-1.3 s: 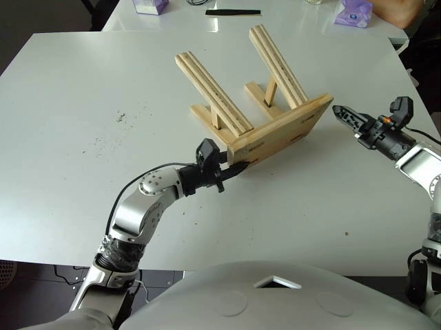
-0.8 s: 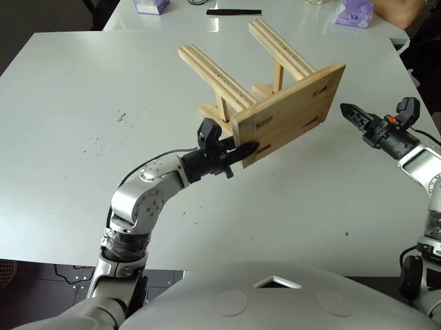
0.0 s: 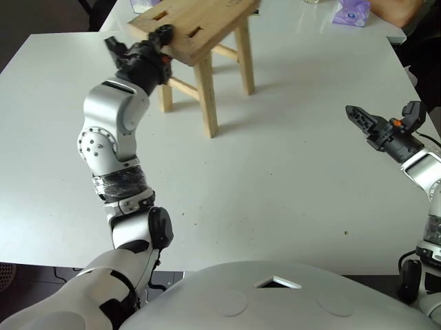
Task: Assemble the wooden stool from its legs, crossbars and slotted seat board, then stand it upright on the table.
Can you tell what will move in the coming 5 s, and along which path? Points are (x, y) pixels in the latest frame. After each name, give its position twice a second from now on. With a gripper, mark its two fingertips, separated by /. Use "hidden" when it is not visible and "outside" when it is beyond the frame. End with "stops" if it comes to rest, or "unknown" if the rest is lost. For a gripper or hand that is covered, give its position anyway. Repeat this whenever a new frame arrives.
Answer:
wooden stool: (200, 43) (199, 46) (205, 51) (240, 64) (274, 77) (278, 90) (278, 90) (279, 92) (281, 102) stops
left gripper: (172, 26)/(170, 34) (171, 31)/(169, 38) (174, 38)/(172, 45) (196, 54)/(193, 61) (218, 70)/(214, 76) (202, 49)/(200, 56) outside outside (295, 33)/(259, 16) (159, 44)/(115, 36) (170, 79)/(134, 74)
right gripper: (346, 106)/(347, 111) (339, 111)/(341, 116) (334, 116)/(337, 121) (331, 116)/(345, 122) (329, 117)/(352, 123) (334, 115)/(356, 116) (349, 104)/(377, 111) (342, 110)/(371, 117) (341, 126)/(375, 124) (378, 113)/(432, 112) (355, 120)/(405, 121)

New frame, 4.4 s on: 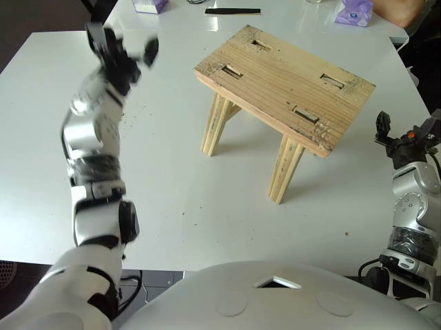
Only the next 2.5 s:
left gripper: (156, 37)/(112, 29) (168, 72)/(130, 67) (180, 107)/(149, 105) (185, 110)/(160, 108) (183, 110)/(158, 109) (182, 108)/(156, 107)
right gripper: (382, 111)/(437, 111) (360, 119)/(410, 120) (337, 126)/(384, 129) (333, 130)/(373, 128) (335, 126)/(372, 124) (339, 124)/(379, 123)

